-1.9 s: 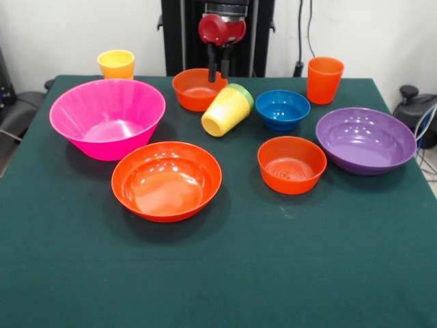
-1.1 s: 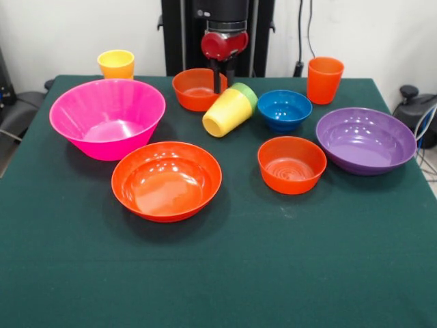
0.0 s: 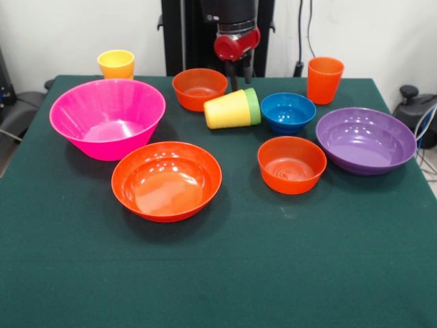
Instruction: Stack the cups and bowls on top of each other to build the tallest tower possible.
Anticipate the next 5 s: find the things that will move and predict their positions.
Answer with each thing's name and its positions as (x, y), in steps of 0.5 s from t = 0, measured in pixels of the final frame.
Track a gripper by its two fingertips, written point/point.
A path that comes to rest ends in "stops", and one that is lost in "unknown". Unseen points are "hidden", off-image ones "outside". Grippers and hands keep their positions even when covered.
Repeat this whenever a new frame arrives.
gripper: (247, 83)/(238, 90) (254, 83)/(244, 91) (259, 80)/(248, 88) (271, 75)/(262, 83) (294, 65)/(284, 68) (282, 60)/(270, 61) (261, 63)/(248, 63) (248, 72)/(236, 71) (241, 80)/(231, 79) (241, 81)/(231, 81) (249, 78)/(239, 79)

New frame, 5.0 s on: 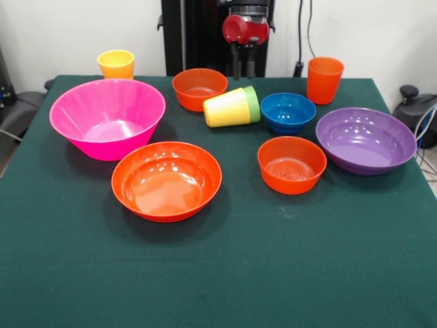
nested yellow and green cups: (232, 107) (232, 107) (232, 107) (232, 107) (232, 107) (228, 107) (226, 106) (224, 106) (222, 106) (217, 98) (217, 96)
small orange bowl: (200, 90) (200, 90) (200, 90) (200, 90) (200, 90) (200, 90) (200, 90) (199, 89) (199, 89) (181, 82) (178, 81)
gripper: (250, 78)/(240, 79) (256, 80)/(246, 81) (259, 82)/(248, 83) (261, 88)/(251, 88) (257, 90)/(246, 88) (246, 90)/(236, 87) (248, 94)/(238, 92) (241, 98)/(232, 94) (236, 97)/(228, 94) (225, 94)/(225, 94) (226, 94)/(226, 94)

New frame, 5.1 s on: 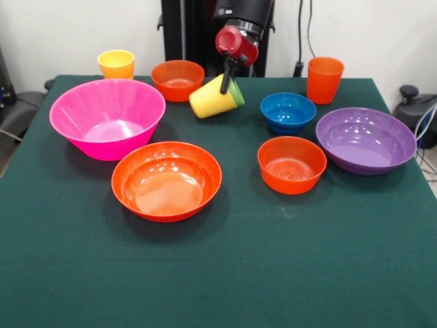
nested yellow and green cups: (217, 96) (221, 93) (230, 68) (244, 66) (261, 70) (268, 67) (275, 64) (273, 64) (280, 62) (290, 57) (295, 53)
gripper: (226, 94)/(226, 94) (228, 92)/(228, 92) (233, 69)/(233, 69) (242, 66)/(242, 66) (256, 69)/(256, 69) (267, 70)/(267, 70) (274, 66)/(274, 66) (271, 68)/(271, 68) (275, 67)/(275, 67) (287, 60)/(287, 60) (292, 53)/(292, 54)

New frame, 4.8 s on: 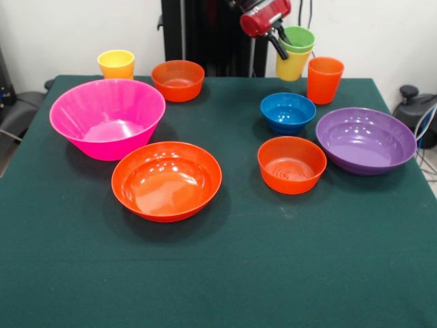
nested yellow and green cups: (295, 53) (295, 53) (290, 54) (283, 57) (284, 58) (287, 56) (283, 58) (279, 64) (272, 70) stops
gripper: (291, 55)/(291, 55) (290, 55)/(290, 55) (285, 58)/(285, 58) (279, 60)/(279, 60) (279, 60)/(279, 60) (282, 56)/(282, 56) (278, 57)/(278, 57) (282, 59)/(273, 64) (282, 59)/(268, 66) (280, 58)/(266, 65) (281, 53)/(268, 59)

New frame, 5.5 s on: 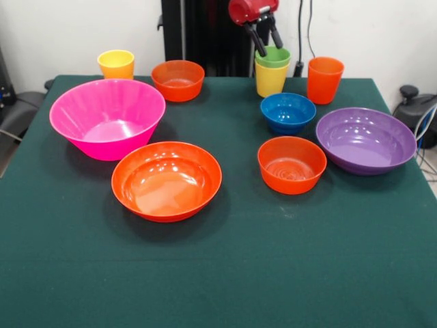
gripper: (279, 48)/(267, 53) (272, 52)/(260, 57) (257, 60)/(243, 62) (247, 61)/(233, 64) (239, 64)/(225, 66) (233, 66)/(220, 68) (229, 66)/(215, 68) (226, 66)/(211, 67) (224, 68)/(210, 69) (229, 74)/(215, 75) (225, 77)/(211, 77)

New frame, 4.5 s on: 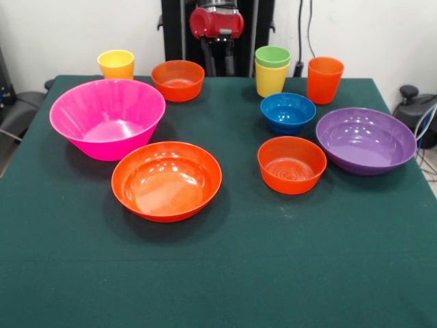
gripper: (229, 74)/(215, 75) (225, 77)/(211, 77) (221, 73)/(207, 72) (215, 72)/(199, 71) (213, 73)/(198, 72) stops

